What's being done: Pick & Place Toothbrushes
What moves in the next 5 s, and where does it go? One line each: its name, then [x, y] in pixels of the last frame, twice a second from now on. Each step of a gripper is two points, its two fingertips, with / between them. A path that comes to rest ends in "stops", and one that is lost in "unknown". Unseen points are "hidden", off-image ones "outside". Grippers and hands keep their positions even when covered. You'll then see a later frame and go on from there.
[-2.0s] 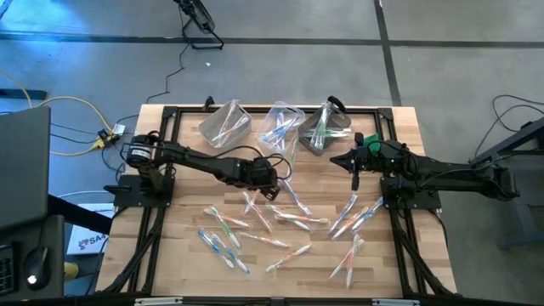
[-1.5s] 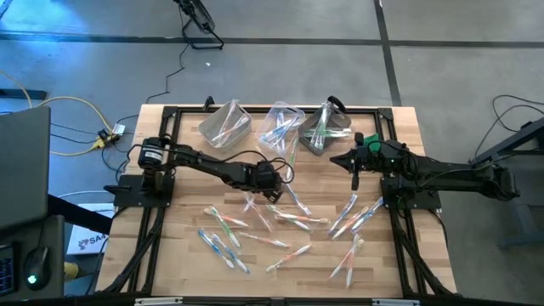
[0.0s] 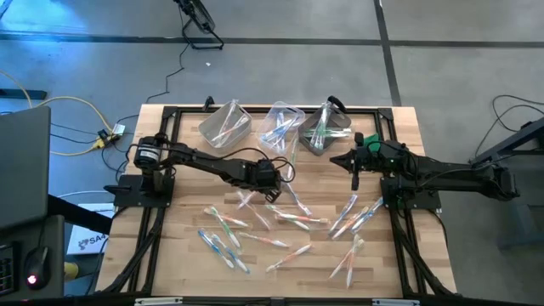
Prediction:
wrapped orange toothbrush: [252, 192] [249, 178] [243, 154] [235, 134] [231, 129] stops
robot's left gripper: [266, 181]/[266, 181] [267, 164]/[267, 164] [254, 140]/[254, 140] [239, 108]/[239, 108] [231, 102]/[231, 102] [226, 109]/[226, 109] [232, 106]/[232, 106] [232, 105]/[236, 107] [232, 104]/[236, 108] [238, 109]/[242, 112] [237, 104]/[241, 107]

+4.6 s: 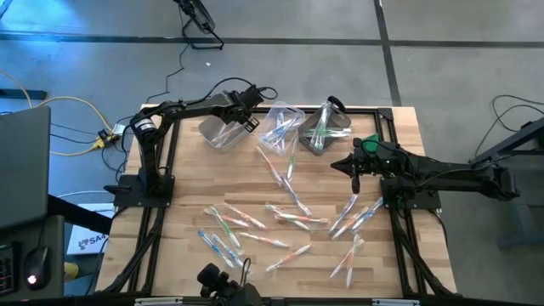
robot's left gripper: [238, 109]/[242, 113] [236, 99]/[240, 102] [255, 120]/[258, 125] [280, 157]/[282, 163] [282, 164]/[284, 171] [283, 166]/[285, 172] [283, 166]/[285, 172] [285, 166]/[287, 172] [285, 166]/[288, 171] [286, 168]/[286, 169] [288, 171]/[288, 171]

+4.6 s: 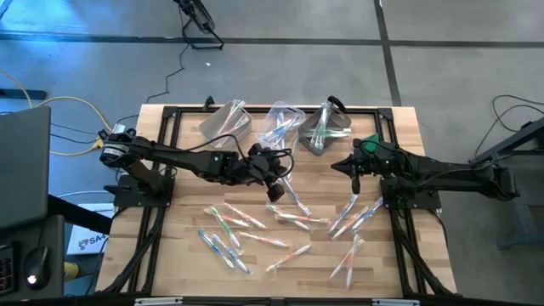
wrapped orange toothbrush: [269, 167] [269, 167] [269, 167] [269, 167] [268, 167] [265, 169] [260, 171] [256, 173] stops
robot's left gripper: [286, 168]/[286, 169] [287, 172]/[287, 173] [280, 162]/[281, 162] [279, 166]/[279, 166] [269, 168]/[269, 168] [259, 179]/[259, 179] [254, 170]/[254, 170] [224, 178]/[224, 178] [244, 175]/[244, 175] [247, 168]/[247, 168] [252, 166]/[258, 166]

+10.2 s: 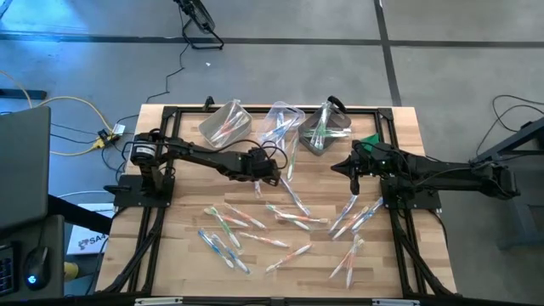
wrapped orange toothbrush: [255, 173] [255, 173] [255, 173] [255, 173] [255, 173] [256, 173] [256, 172] [256, 170] [250, 162] [244, 149] [238, 132]
robot's left gripper: [259, 168]/[269, 172] [252, 169]/[262, 173] [251, 171]/[261, 175] [252, 172]/[259, 174] [254, 175]/[257, 176] [255, 177]/[256, 177] [255, 177]/[256, 177] [256, 176]/[257, 176] [258, 168]/[259, 168] [245, 152]/[246, 153] [236, 129]/[237, 130]

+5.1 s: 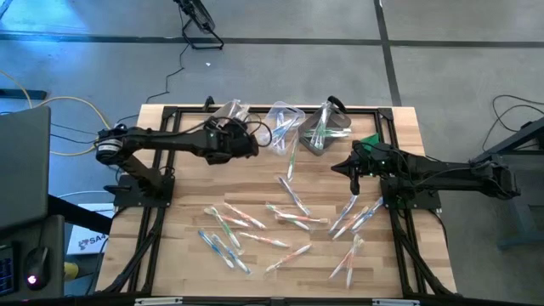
wrapped orange toothbrush: [236, 129] [230, 122] [230, 123] [228, 121] [227, 119] [226, 121] stops
robot's left gripper: [235, 126]/[236, 127] [229, 118]/[230, 119] [228, 120]/[229, 120] [231, 121]/[232, 122] [227, 115]/[228, 116] [224, 110]/[225, 110] [223, 116]/[224, 116] [222, 116]/[228, 119] [223, 117]/[231, 121] stops

